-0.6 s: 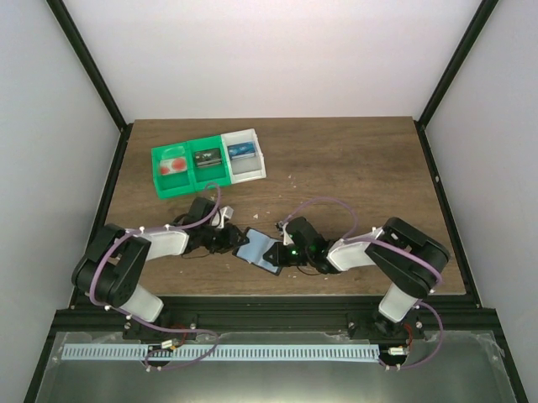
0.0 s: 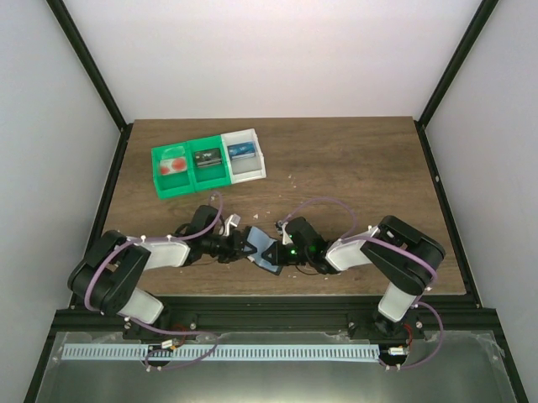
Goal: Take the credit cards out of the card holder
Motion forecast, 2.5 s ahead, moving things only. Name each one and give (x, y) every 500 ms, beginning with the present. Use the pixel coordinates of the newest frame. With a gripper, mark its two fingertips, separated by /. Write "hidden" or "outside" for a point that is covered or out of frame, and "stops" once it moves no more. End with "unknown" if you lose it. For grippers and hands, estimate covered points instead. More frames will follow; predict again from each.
robot's left gripper: (257, 249)/(257, 249) (258, 244)/(258, 244) (259, 247)/(260, 246) (235, 230)/(253, 225) (212, 194)/(238, 194) (194, 188)/(220, 191)
robot's right gripper: (264, 255)/(264, 255) (264, 255)/(264, 255) (264, 255)/(264, 255) (269, 248)/(284, 247) (281, 224)/(306, 224) (296, 208)/(322, 210)

